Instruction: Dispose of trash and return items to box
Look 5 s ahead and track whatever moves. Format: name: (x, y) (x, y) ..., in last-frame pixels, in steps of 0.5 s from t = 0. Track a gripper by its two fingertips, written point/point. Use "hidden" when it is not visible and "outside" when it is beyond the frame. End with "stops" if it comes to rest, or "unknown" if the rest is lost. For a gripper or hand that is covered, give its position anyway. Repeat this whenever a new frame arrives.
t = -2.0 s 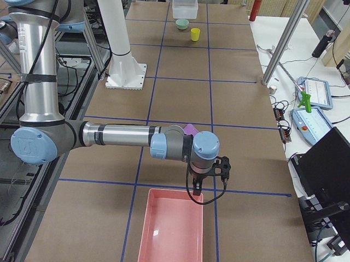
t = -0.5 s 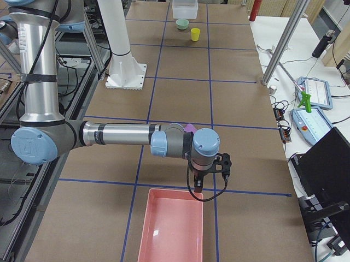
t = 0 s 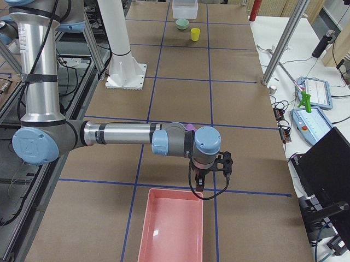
yellow cup: (195, 34) (195, 34) (195, 34) (195, 34) (195, 34) (195, 35) (195, 32) (198, 25) (200, 17) (203, 9) (201, 5)
robot's left gripper: outside outside (201, 2)/(201, 6) (199, 18)/(199, 21) (196, 28)/(197, 31) (194, 32)/(194, 35) (193, 33)/(193, 33) (196, 25)/(197, 25) (200, 19)/(200, 19) (202, 13)/(202, 13) outside
robot's right gripper: (199, 167)/(199, 187) (200, 165)/(199, 185) (200, 156)/(199, 175) (200, 151)/(199, 169) (199, 149)/(198, 167) (197, 146)/(197, 164) (194, 137)/(195, 153) (189, 129)/(192, 143) (185, 127)/(189, 140) (186, 132)/(188, 139) (188, 127)/(188, 127)

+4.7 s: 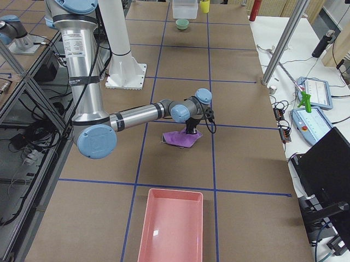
purple cloth: (182, 138) (183, 131) (185, 125) (186, 121) (188, 121) (190, 124) (191, 130) (192, 138) (191, 147) (191, 156) (188, 164)
yellow cup: (205, 6) (198, 4) (192, 2) (187, 2) (185, 5) stops
robot's left gripper: (204, 7)/(204, 7) outside outside (186, 0)/(186, 0) (183, 5)/(183, 5) (184, 5)/(183, 7) outside/(188, 1) outside (195, 5)/(193, 8) (191, 14)/(189, 17) (189, 18)/(187, 21)
robot's right gripper: (187, 132)/(188, 134) (188, 123)/(188, 123) (190, 118)/(190, 118) (190, 112)/(190, 112) (191, 112)/(191, 112) (194, 113)/(194, 113) (195, 120)/(195, 120) (196, 131)/(196, 131) (195, 142)/(195, 142) (194, 147)/(194, 147) (192, 154)/(192, 155)

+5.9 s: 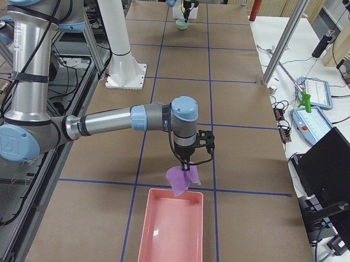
purple cloth: (182, 179) (181, 201) (180, 224) (179, 240) stops
pale green bowl: (182, 24) (184, 22) (186, 20) (188, 18) hidden hidden hidden hidden hidden hidden (182, 3)
robot's left gripper: (186, 23)/(185, 24) (186, 23)/(186, 23) (186, 21)/(186, 21) (189, 15)/(189, 15) (189, 6)/(189, 6) outside outside outside outside outside outside
robot's right gripper: (185, 170)/(185, 170) (183, 195)/(183, 195) (179, 222)/(179, 222) (182, 222)/(184, 230) (188, 186)/(192, 207) (194, 164)/(196, 185) (197, 152)/(197, 172) (198, 147)/(197, 166) (197, 142)/(196, 161) stops

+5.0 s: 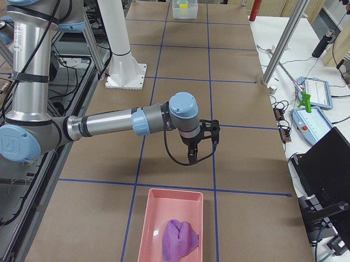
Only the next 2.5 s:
robot's right gripper: (196, 142)/(195, 161) (191, 146)/(190, 165) (186, 157)/(183, 177) (185, 160)/(182, 179) (184, 158)/(179, 177) (183, 158)/(178, 177)

